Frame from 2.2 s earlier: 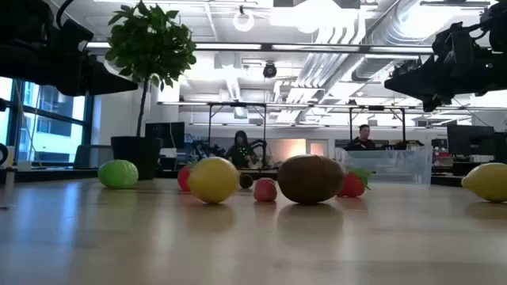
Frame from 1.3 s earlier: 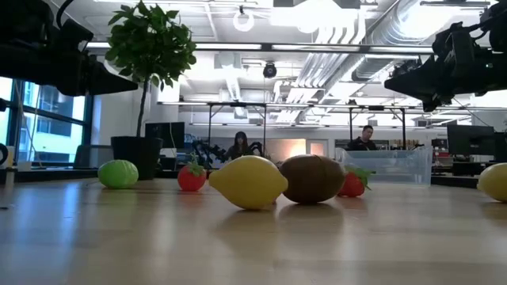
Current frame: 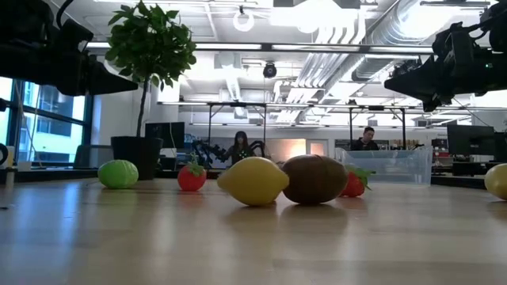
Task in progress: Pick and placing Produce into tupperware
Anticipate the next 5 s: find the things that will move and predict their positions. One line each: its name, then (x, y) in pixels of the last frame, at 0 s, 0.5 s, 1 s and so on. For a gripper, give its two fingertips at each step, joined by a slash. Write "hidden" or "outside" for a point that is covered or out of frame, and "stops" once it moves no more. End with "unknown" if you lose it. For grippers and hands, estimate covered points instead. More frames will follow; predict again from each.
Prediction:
clear plastic container: (384, 166) (384, 166) (384, 166) (384, 166) (384, 166) (384, 166) (379, 166) (369, 166) (341, 164) (304, 163) (279, 162)
yellow lemon: (253, 181) (260, 180) (266, 180) stops
robot's left gripper: (137, 78)/(137, 78) (137, 70)/(137, 70) outside outside (166, 41)/(166, 41) (146, 47)/(146, 47) (143, 39)/(143, 38) stops
robot's right gripper: (384, 86)/(384, 86) (383, 87)/(383, 87) (386, 59)/(386, 59) (397, 7)/(397, 7) (389, 63)/(389, 63) (363, 120)/(363, 120) (347, 159)/(347, 159) (332, 170)/(332, 170) (300, 165)/(300, 165) (259, 155)/(259, 155) (240, 162)/(240, 162)

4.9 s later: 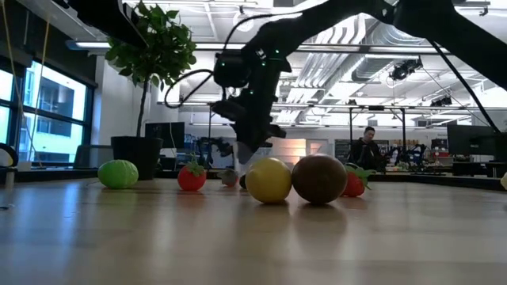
robot's left gripper: (145, 36)/(145, 36) (146, 36)/(146, 36) (146, 36)/(146, 36) (146, 36)/(146, 36) (146, 36)/(146, 36) (146, 34)/(145, 34) (147, 22)/(147, 22) (149, 14)/(149, 14) (139, 13)/(139, 13) (134, 27)/(134, 27) (141, 32)/(140, 32)
robot's right gripper: (242, 162)/(242, 162) (262, 158)/(262, 158) (273, 160)/(273, 160) (274, 159)/(274, 159) (274, 115)/(274, 115) (334, 32)/(334, 32) (438, 8)/(438, 8) outside outside outside outside

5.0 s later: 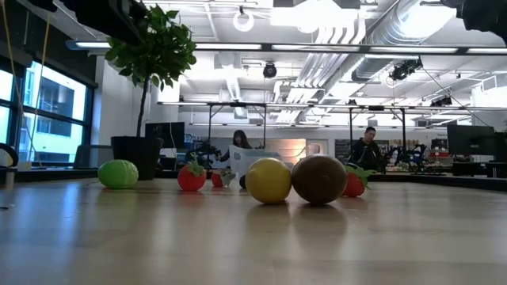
yellow lemon: hidden hidden hidden hidden (505, 180) (505, 180) (505, 181) (505, 181) (505, 181) (500, 177) (481, 165)
robot's right gripper: outside outside outside outside outside (505, 174)/outside (484, 178)/outside (479, 190)/outside (491, 195)/outside (495, 195)/outside (483, 191)/outside

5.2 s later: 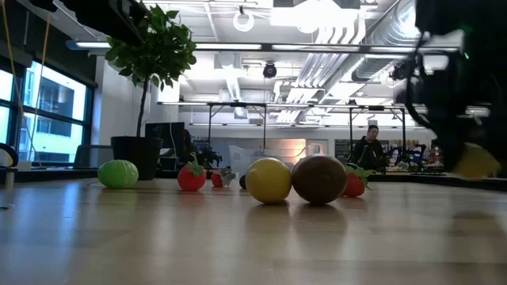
yellow lemon: (474, 161) (370, 61) (299, 27) (284, 101) (276, 158) hidden hidden hidden hidden hidden hidden
robot's right gripper: (449, 170)/(481, 172) (317, 32)/(335, 43) (290, 16)/(303, 26) (274, 104)/(285, 108) (267, 162)/(277, 163) (268, 175)/(278, 174) (266, 174)/(278, 174) (263, 173)/(275, 173) (261, 173)/(273, 173) (258, 172)/(273, 173) (253, 172)/(265, 173)

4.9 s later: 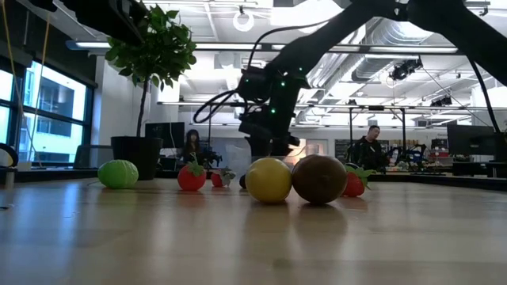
robot's right gripper: (254, 172)/(267, 173) (251, 173)/(260, 173) (252, 173)/(264, 174) (253, 151)/(267, 154) (268, 81)/(285, 92) (289, 41)/(327, 54) (322, 94)/(359, 97) (347, 105)/(359, 122) (351, 139)/(350, 148) (345, 163)/(343, 162) (353, 190)/(347, 185)

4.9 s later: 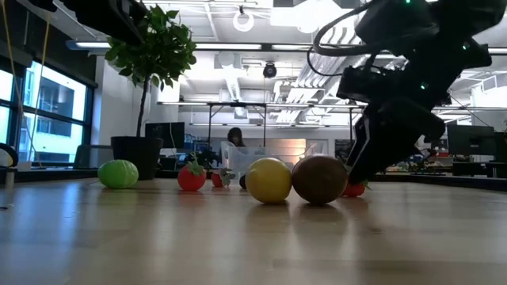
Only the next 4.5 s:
red strawberry with green leaves: (352, 183) (352, 183) (352, 183) (352, 183) (353, 183) (343, 153) (316, 78) (301, 87) (290, 118) (278, 148)
robot's right gripper: (349, 183)/(344, 179) (348, 190)/(343, 187) (345, 196)/(341, 194) (345, 196)/(341, 194) (344, 196)/(342, 196) (344, 185)/(341, 187) (306, 84)/(308, 92) (268, 66)/(275, 71) (262, 150)/(269, 153) (266, 157)/(275, 158)

